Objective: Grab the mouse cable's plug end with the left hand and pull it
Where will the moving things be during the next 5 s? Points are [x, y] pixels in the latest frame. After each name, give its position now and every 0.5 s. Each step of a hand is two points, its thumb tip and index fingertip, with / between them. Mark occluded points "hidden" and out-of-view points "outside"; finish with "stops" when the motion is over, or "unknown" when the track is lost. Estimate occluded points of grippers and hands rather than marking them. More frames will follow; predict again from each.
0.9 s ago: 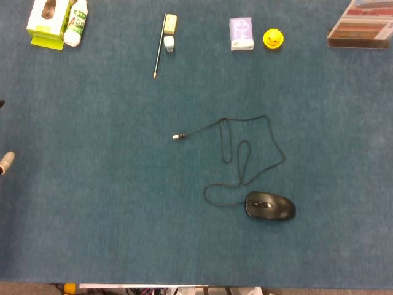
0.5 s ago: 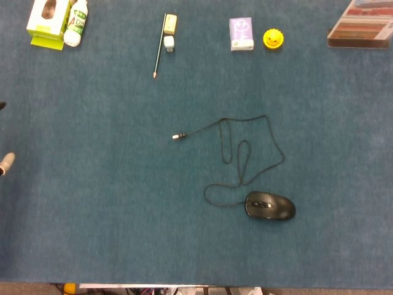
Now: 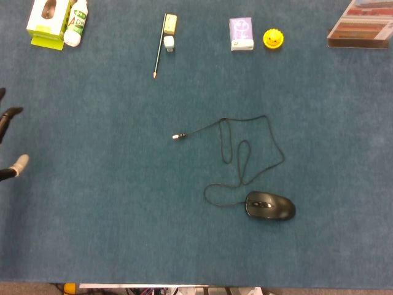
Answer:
left robot hand: [26, 156]/[22, 109] [61, 161]/[61, 121] [84, 157]/[86, 126] [102, 148]/[106, 126] [124, 140]/[127, 123] [146, 138]/[149, 122] [155, 139]/[159, 124] [168, 142]/[172, 127] [175, 141]/[178, 129] [177, 140]/[178, 131] [177, 139]/[177, 133]

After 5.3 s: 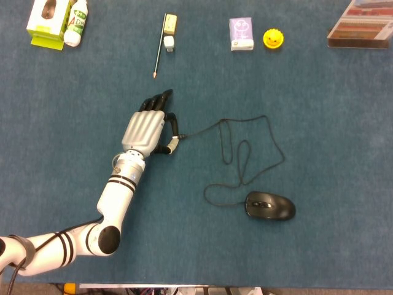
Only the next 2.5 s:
black mouse cable: [236, 154] [236, 154] [233, 153] [224, 151] [214, 155] [208, 160]
left robot hand: [176, 138]/[176, 135] [176, 138]/[176, 135] [171, 134]/[170, 130] [158, 134]/[156, 130] [144, 151]/[142, 146] [133, 169]/[130, 165]

